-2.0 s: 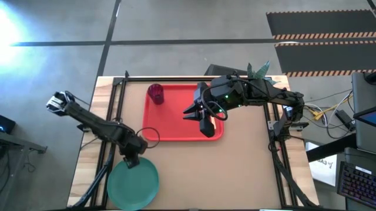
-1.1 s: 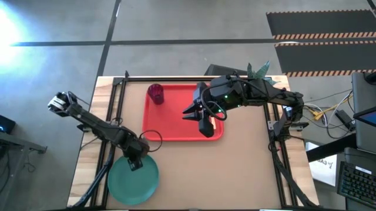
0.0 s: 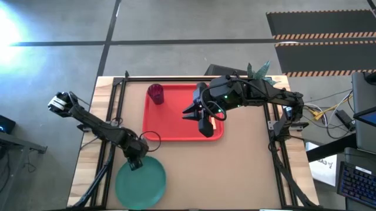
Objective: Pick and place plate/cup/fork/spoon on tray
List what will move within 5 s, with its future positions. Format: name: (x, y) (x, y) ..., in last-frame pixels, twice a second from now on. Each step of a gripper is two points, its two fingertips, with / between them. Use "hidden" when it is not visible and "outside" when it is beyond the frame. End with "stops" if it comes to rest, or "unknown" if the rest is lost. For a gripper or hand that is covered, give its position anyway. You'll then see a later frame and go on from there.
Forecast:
green plate: (140, 182) (166, 158) (178, 130) (181, 123) (179, 117) (177, 119) (180, 121) stops
left gripper: (139, 161)/(140, 157) (152, 143)/(151, 141) (159, 122)/(157, 119) (164, 115)/(161, 112) (162, 109)/(160, 106) (162, 111)/(159, 108) (164, 112)/(160, 107) (164, 110)/(161, 105) (162, 106)/(160, 103) (156, 104)/(156, 101) (149, 106)/(149, 103)
right gripper: (182, 113)/(182, 118) (182, 113)/(182, 118) (182, 113)/(182, 118) (183, 113)/(183, 119) (184, 114)/(184, 119) (184, 114)/(184, 119) (184, 114)/(184, 119) (183, 115)/(183, 120) (180, 117)/(180, 121) (178, 118)/(179, 121) (196, 109)/(197, 113)

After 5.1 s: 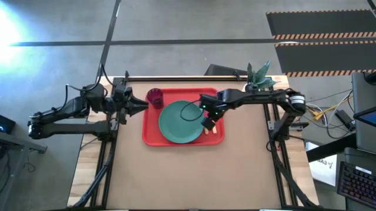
right gripper: (200, 107)/(201, 111) (204, 115)/(205, 118) (203, 116)/(204, 119) (202, 117)/(203, 120) (201, 118)/(202, 121) (200, 119)/(201, 122) (198, 119)/(199, 122) (200, 113)/(201, 116) (204, 102)/(205, 104) (203, 93)/(204, 95) (198, 83)/(199, 85)

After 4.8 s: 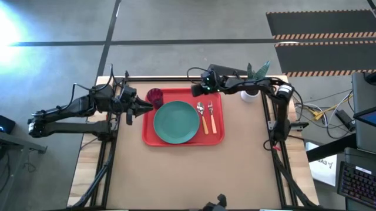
right gripper: (203, 88)/(204, 90) (193, 79)/(194, 81) (191, 81)/(192, 83) (191, 85)/(192, 87) (191, 87)/(192, 89) (192, 90)/(193, 91) (189, 97)/(190, 99) (188, 93)/(189, 95) (186, 85)/(187, 87) (187, 80)/(188, 83) (188, 79)/(189, 81)

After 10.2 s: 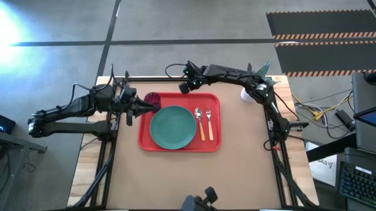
green plate: (173, 127) (173, 127) (173, 127) (173, 127) (173, 127) (173, 127) (171, 129) (167, 134) (163, 139) stops
red tray: (180, 122) (180, 122) (180, 122) (180, 122) (180, 122) (180, 122) (178, 124) (174, 129) (171, 134) stops
purple cup: (153, 103) (153, 103) (153, 103) (153, 103) (153, 103) (153, 103) (152, 104) (149, 107) (146, 111) stops
spoon with wooden handle: (200, 124) (200, 124) (200, 124) (200, 124) (200, 124) (200, 124) (199, 126) (195, 132) (192, 139) stops
fork with wooden handle: (210, 124) (210, 124) (210, 124) (210, 124) (210, 124) (210, 124) (209, 126) (205, 133) (201, 140) stops
right gripper: (191, 85)/(192, 87) (191, 89)/(193, 91) (191, 92)/(192, 94) (190, 90)/(191, 93) (189, 88)/(190, 90) (191, 89)/(192, 91) (192, 92)/(193, 95) (189, 98)/(190, 100) (188, 105)/(189, 108) (191, 127)/(192, 129) (193, 154)/(194, 157)

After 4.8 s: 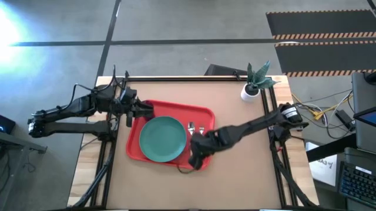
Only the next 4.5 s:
green plate: (163, 139) (163, 139) (167, 140) (172, 142) (175, 144) stops
red tray: (171, 134) (171, 134) (174, 135) (178, 137) (181, 138) stops
purple cup: (146, 111) (146, 111) (149, 113) (152, 115) (154, 117) stops
spoon with wooden handle: (192, 139) (192, 139) (195, 139) (199, 139) (203, 139) stops
fork with wooden handle: (201, 140) (201, 140) (205, 140) (209, 140) (212, 139) stops
left gripper: (154, 110)/(154, 108) (154, 110)/(154, 108) (154, 110)/(154, 108) (154, 110)/(154, 108) (154, 110)/(154, 108) (154, 110)/(154, 108) (152, 110)/(153, 107) (143, 112)/(144, 108) (131, 115)/(131, 110) (125, 117)/(125, 113)
right gripper: (193, 150)/(194, 152) (192, 161)/(193, 163) (196, 163)/(198, 165) (202, 163)/(203, 165) (206, 163)/(207, 165) (207, 162)/(209, 165) (205, 151)/(206, 153) (204, 127)/(205, 130) (209, 111)/(209, 113) (214, 104)/(214, 106)

